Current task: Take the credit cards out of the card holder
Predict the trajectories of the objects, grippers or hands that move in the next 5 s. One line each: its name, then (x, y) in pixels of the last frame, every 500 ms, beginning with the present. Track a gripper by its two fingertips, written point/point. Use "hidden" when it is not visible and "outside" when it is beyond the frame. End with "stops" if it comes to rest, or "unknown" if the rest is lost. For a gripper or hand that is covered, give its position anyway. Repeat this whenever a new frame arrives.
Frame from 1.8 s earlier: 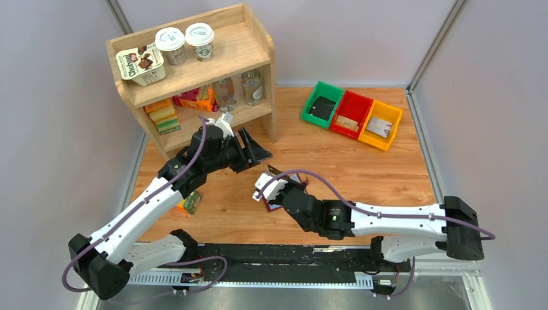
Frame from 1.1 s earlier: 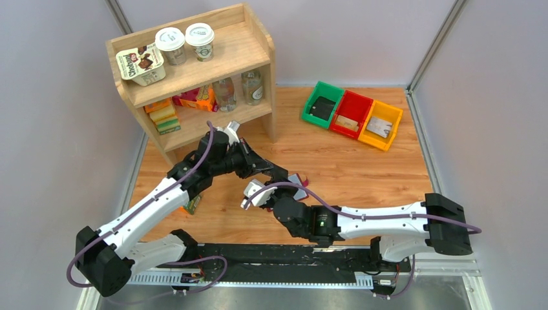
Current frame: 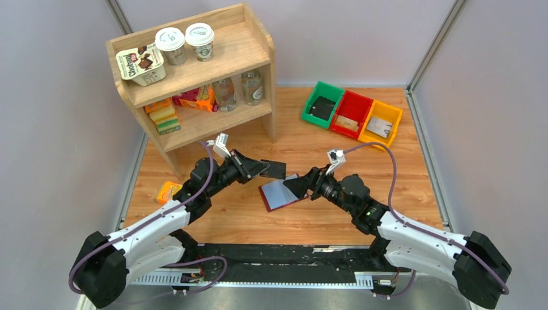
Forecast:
black credit card: (273, 170) (276, 164) (281, 157) (305, 130) (323, 108) stops
robot's left gripper: (268, 164)/(268, 164) (271, 156)/(271, 156) (271, 156)/(271, 155) (231, 155)/(245, 152) (201, 160)/(226, 161) (205, 167)/(229, 169) (211, 169)/(234, 172) (233, 179)/(254, 179) (254, 189)/(272, 187) (259, 193)/(275, 192) (264, 198)/(274, 197)
robot's right gripper: (284, 182)/(297, 178) (285, 165)/(289, 165) (286, 158)/(286, 158) (308, 132)/(308, 132) (330, 104)/(330, 104) (323, 100)/(323, 100) (320, 107)/(328, 114) (317, 118)/(331, 124) (297, 180)/(309, 181) (296, 190)/(308, 190) (294, 192)/(305, 192)

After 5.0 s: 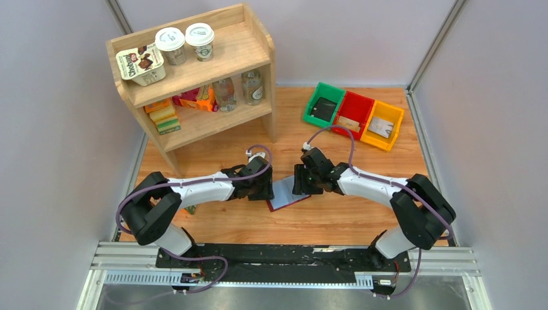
robot's right gripper: (294, 193)/(305, 192) (296, 191)/(308, 189) (295, 190)/(307, 189) (296, 190)/(309, 189) (296, 192)/(308, 190) (291, 194)/(301, 192) (277, 192)/(286, 189) (290, 189)/(305, 186) (293, 193)/(309, 189) (288, 191)/(301, 188) (279, 191)/(288, 189)

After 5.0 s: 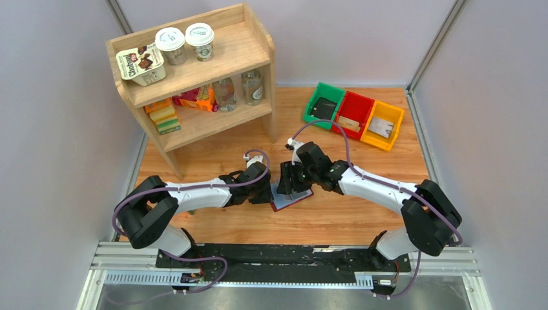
black credit card: hidden (280, 194) (282, 193) (283, 192) (283, 191) (284, 192) (285, 191) (290, 189) (294, 183) (296, 176) (291, 176)
robot's left gripper: (267, 199)/(274, 199) (258, 201)/(265, 200) (272, 193)/(276, 192) (273, 195)/(276, 194) (274, 195)/(275, 194) (274, 195)/(275, 194) (274, 195)/(274, 195) (274, 195)/(274, 195) (271, 195)/(274, 195) (256, 178)/(271, 173) (261, 172)/(274, 165)
robot's right gripper: (278, 191)/(288, 188) (283, 189)/(293, 187) (285, 187)/(291, 187) (285, 190)/(289, 190) (283, 188)/(284, 188) (282, 192)/(284, 193) (281, 190)/(283, 191) (289, 188)/(289, 188) (297, 184)/(297, 184) (301, 176)/(301, 176) (291, 180)/(291, 180)

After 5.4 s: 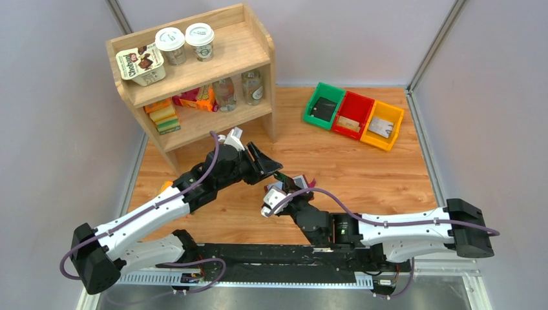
black credit card: (283, 178) (281, 177) (277, 175) (282, 169) (285, 169) (310, 142) (320, 115) (322, 108) stops
robot's left gripper: (274, 171)/(282, 165) (276, 167)/(276, 167) (269, 167)/(269, 167) (274, 159)/(274, 159) (277, 159)/(277, 159) (254, 167)/(265, 164) (237, 179)/(254, 177) (229, 180)/(249, 178) (231, 181)/(251, 180) (244, 180)/(263, 179) (260, 182)/(278, 181)
robot's right gripper: (286, 181)/(286, 181) (282, 184)/(289, 176) (292, 175)/(311, 164) (290, 175)/(297, 172) (293, 167)/(293, 167) (316, 144)/(316, 144) (330, 113)/(330, 113) (326, 105)/(326, 105) (326, 106)/(334, 112) (325, 113)/(337, 118) (307, 164)/(318, 164)

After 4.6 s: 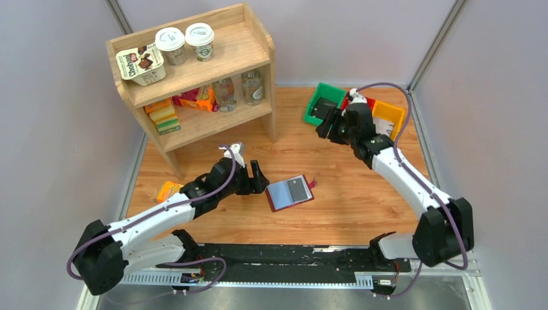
robot's left gripper: (250, 183)/(269, 182) (264, 181)/(281, 180) (270, 191)/(279, 190) (272, 197)/(279, 197) (272, 198)/(278, 197) (272, 198)/(278, 197) (272, 198)/(278, 197) (270, 199)/(276, 198) (263, 199)/(269, 198) (267, 200)/(273, 199) (269, 200)/(273, 199)
robot's right gripper: (318, 129)/(331, 132) (306, 176)/(316, 175) (300, 192)/(309, 191) (300, 194)/(307, 193) (296, 188)/(303, 188) (297, 191)/(308, 190) (296, 191)/(302, 190) (285, 187)/(289, 186) (287, 191)/(296, 189) (291, 193)/(302, 190) (291, 193)/(297, 192)

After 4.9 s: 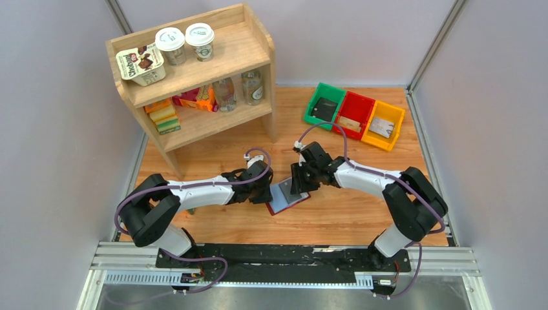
black credit card: (290, 191) (282, 195) (276, 198) (277, 198) (277, 197) (278, 197) (282, 195) (288, 190) (293, 185) (289, 181) (283, 178)
robot's left gripper: (269, 200)/(273, 199) (271, 199)/(275, 199) (260, 199)/(265, 198) (268, 194)/(271, 194) (270, 198)/(270, 198) (270, 198)/(270, 198) (269, 199)/(269, 199) (270, 199)/(270, 199) (261, 201)/(266, 199) (255, 176)/(269, 171) (261, 177)/(274, 170)
robot's right gripper: (291, 193)/(297, 192) (279, 190)/(283, 189) (279, 194)/(284, 193) (283, 191)/(289, 191) (282, 194)/(286, 195) (284, 193)/(284, 193) (286, 191)/(288, 192) (285, 193)/(285, 193) (302, 182)/(302, 182) (297, 178)/(297, 178) (284, 185)/(284, 185)

